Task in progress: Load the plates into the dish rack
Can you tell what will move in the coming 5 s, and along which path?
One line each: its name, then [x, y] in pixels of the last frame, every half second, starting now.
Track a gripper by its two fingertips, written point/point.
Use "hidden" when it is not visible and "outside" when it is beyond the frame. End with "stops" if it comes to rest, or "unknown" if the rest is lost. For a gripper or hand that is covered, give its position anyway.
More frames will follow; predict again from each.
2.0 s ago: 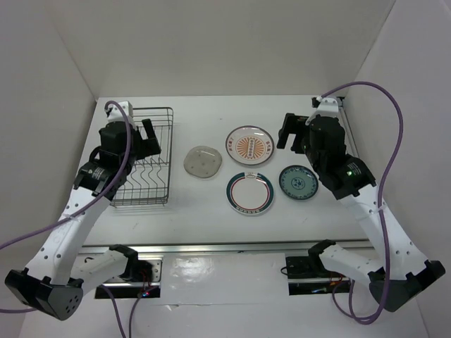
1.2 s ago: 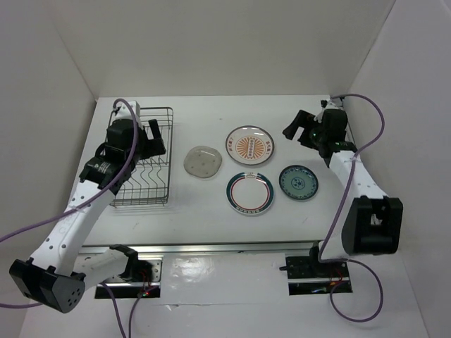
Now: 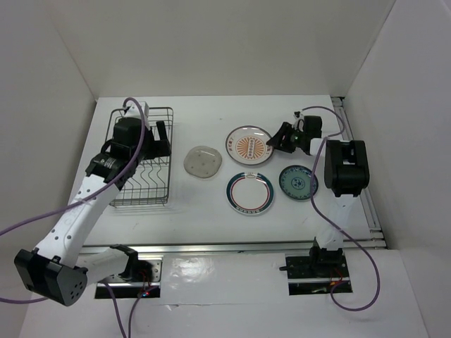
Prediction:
orange sunburst plate: [249, 145] [248, 146] [254, 140] [211, 135] [208, 137] [198, 146] [183, 150] [158, 148] [135, 149] [139, 156] [141, 158]
robot's left gripper: [143, 145]/[168, 143] [145, 147]/[170, 146] [161, 148]/[184, 148] [183, 148]/[201, 150] [172, 144]/[191, 145] [172, 147]/[191, 147] [179, 145]/[188, 145] [137, 140]/[150, 138] [107, 145]/[120, 142] [116, 148]/[129, 146] [116, 148]/[129, 146]
robot's right gripper: [267, 143]/[273, 147] [268, 147]/[268, 147] [281, 143]/[281, 143] [228, 133]/[228, 133] [232, 129]/[232, 129] [217, 139]/[217, 139] [211, 141]/[215, 140] [219, 132]/[228, 130] [223, 139]/[232, 138] stops

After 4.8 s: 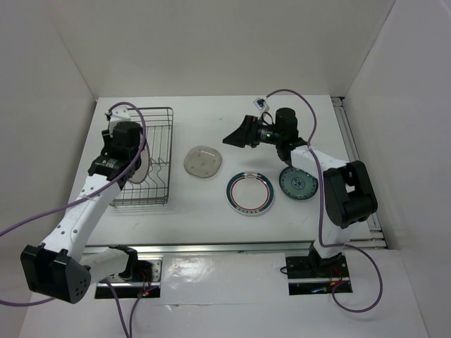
orange sunburst plate: [138, 156] [145, 160] [148, 161] [151, 162] stops
white plate with green and red rim: [249, 193] [249, 193] [249, 193] [249, 193] [249, 193] [249, 193] [249, 193] [249, 193] [248, 192] [245, 190] [226, 184]
robot's left gripper: [114, 149]/[127, 146] [122, 151]/[134, 149] [128, 152]/[140, 151] [128, 152]/[152, 150] [123, 141]/[150, 137] [135, 141]/[160, 140] [140, 140]/[165, 140] [143, 140]/[167, 141] [144, 140]/[168, 142] [159, 143]/[180, 147] [176, 146]/[194, 151]
robot's right gripper: [224, 140]/[232, 140] [224, 140]/[232, 140] [225, 139]/[234, 139] [230, 139]/[243, 140] [239, 180]/[258, 181] [263, 198]/[281, 207] [261, 204]/[277, 214] [262, 200]/[271, 207] [265, 202]/[268, 204] [265, 196]/[265, 196] [255, 183]/[255, 183]

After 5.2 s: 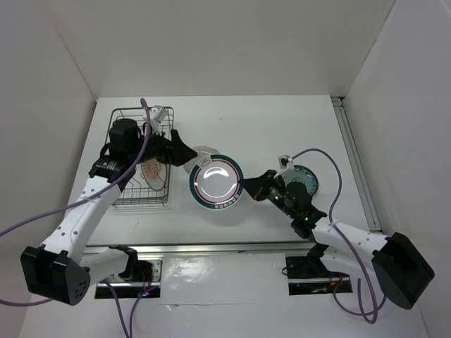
white plate with green and red rim: [216, 182] [202, 169] [200, 166] [120, 133] [111, 151] [123, 156] [132, 164] [139, 166] [145, 166] stops
robot's left gripper: [180, 147]/[196, 153] [188, 151]/[193, 153] [188, 152]/[188, 152] [104, 129]/[104, 129] [91, 152]/[91, 152] [112, 149]/[112, 149] [123, 153]/[123, 153] [124, 152]/[129, 152] [109, 153]/[135, 150] [121, 148]/[148, 148] [124, 148]/[150, 149]
robot's right gripper: [241, 180]/[241, 180] [227, 165]/[227, 165] [220, 165]/[233, 160] [222, 166]/[237, 160] [223, 173]/[237, 166] [225, 176]/[240, 168] [227, 176]/[242, 168] [228, 176]/[242, 167] [230, 177]/[245, 168] [221, 182]/[237, 182] [209, 168]/[223, 172]

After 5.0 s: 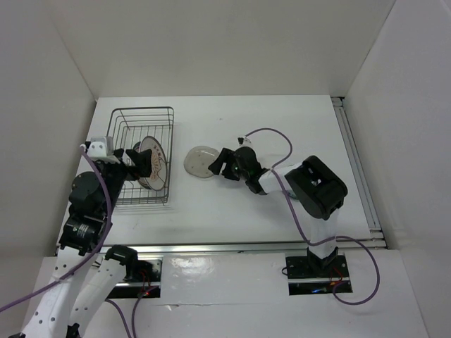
translucent gray glass plate: [203, 162] [200, 163] [213, 163] [201, 156] [190, 156] [131, 131] hidden hidden hidden hidden hidden
robot's left gripper: [124, 148]/[150, 149] [124, 148]/[150, 149] [140, 149]/[165, 152] [158, 151]/[179, 157] [174, 156]/[175, 156] [105, 135]/[105, 135] [87, 139]/[87, 139] [100, 149]/[100, 149] [112, 158]/[112, 158] [111, 160]/[111, 160] [115, 161]/[117, 161]
robot's right gripper: [209, 167]/[223, 171] [216, 165]/[217, 166] [231, 166]/[231, 166] [221, 157]/[221, 157] [212, 156]/[213, 156] [203, 158]/[221, 157] [215, 165]/[232, 162] [224, 168]/[241, 164] [230, 167]/[247, 163] [229, 168]/[246, 165] [229, 170]/[246, 167]

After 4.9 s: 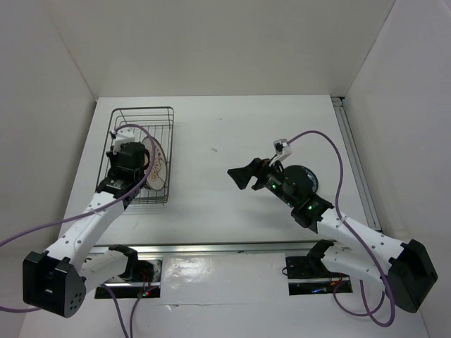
small blue patterned plate: [298, 182] [298, 182] [298, 182] [298, 182] [298, 182] [298, 182] [297, 181] [291, 175] [272, 170] [249, 165] [228, 166]
robot's left gripper: [115, 161]/[115, 161] [107, 164]/[128, 159] [96, 156]/[124, 147] [111, 152]/[138, 147] [115, 152]/[143, 148] [118, 151]/[145, 149] [118, 151]/[145, 149] [117, 151]/[144, 149] [145, 148]/[169, 152] [178, 152]/[196, 156] [188, 154]/[204, 158]
robot's right gripper: [229, 170]/[246, 166] [229, 170]/[246, 167] [268, 173]/[286, 187] [287, 192]/[300, 212] [295, 196]/[303, 217] [302, 189]/[307, 209] [305, 184]/[309, 200] [302, 190]/[302, 190] [286, 183]/[286, 183] [266, 170]/[266, 170] [245, 169]/[245, 169]

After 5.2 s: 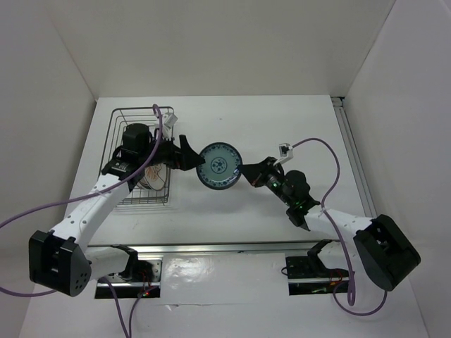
small blue patterned plate: [219, 166] [214, 165] [153, 134] hidden hidden hidden hidden hidden hidden hidden hidden
robot's left gripper: [190, 156]/[204, 160] [198, 158]/[198, 158] [156, 140]/[156, 140] [76, 135]/[76, 135] [97, 140]/[97, 140] [101, 158]/[101, 158] [105, 160]/[105, 160] [101, 161]/[101, 161] [105, 163]/[105, 163] [103, 164]/[113, 162] [86, 159]/[112, 149]
robot's right gripper: [239, 166]/[239, 166] [233, 164]/[234, 164] [225, 164]/[239, 163] [229, 171]/[244, 169] [233, 184]/[247, 181] [235, 185]/[248, 180] [238, 185]/[250, 179] [237, 187]/[249, 181] [237, 187]/[250, 181] [238, 186]/[250, 180] [239, 186]/[253, 181]

